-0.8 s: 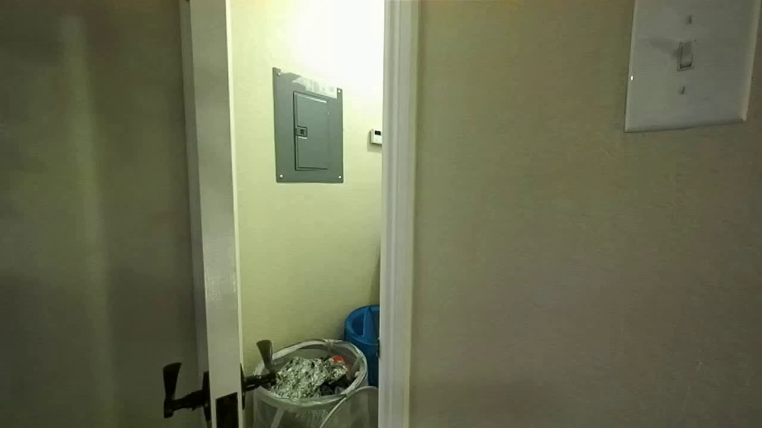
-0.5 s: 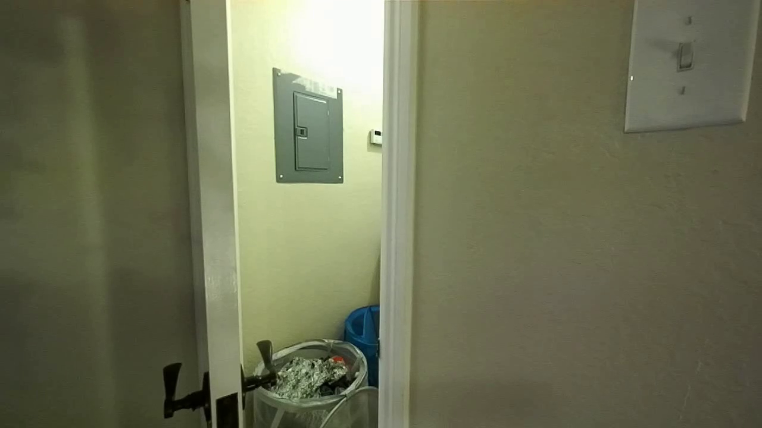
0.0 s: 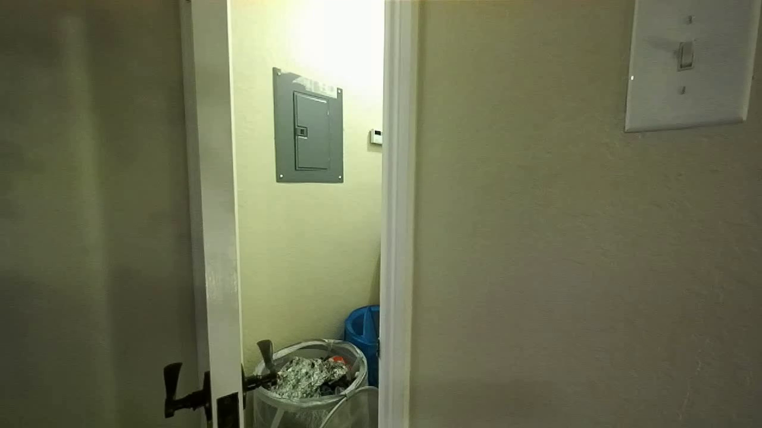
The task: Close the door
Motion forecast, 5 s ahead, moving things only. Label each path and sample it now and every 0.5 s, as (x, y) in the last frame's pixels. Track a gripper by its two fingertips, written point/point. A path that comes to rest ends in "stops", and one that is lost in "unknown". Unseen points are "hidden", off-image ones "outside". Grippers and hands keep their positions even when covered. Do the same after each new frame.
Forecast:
white panel door: (214, 214) (214, 214) (214, 214) (215, 214) (232, 214) (249, 214) (266, 214) (281, 214) (290, 214) stops
gripper: outside outside (99, 305)/(75, 277) (175, 260)/(163, 250) (211, 254)/(210, 254) (258, 246)/(256, 245) (293, 235)/(291, 234) (324, 236)/(321, 235) (349, 238)/(347, 237) (353, 239)/(352, 238) (335, 277)/(321, 269)

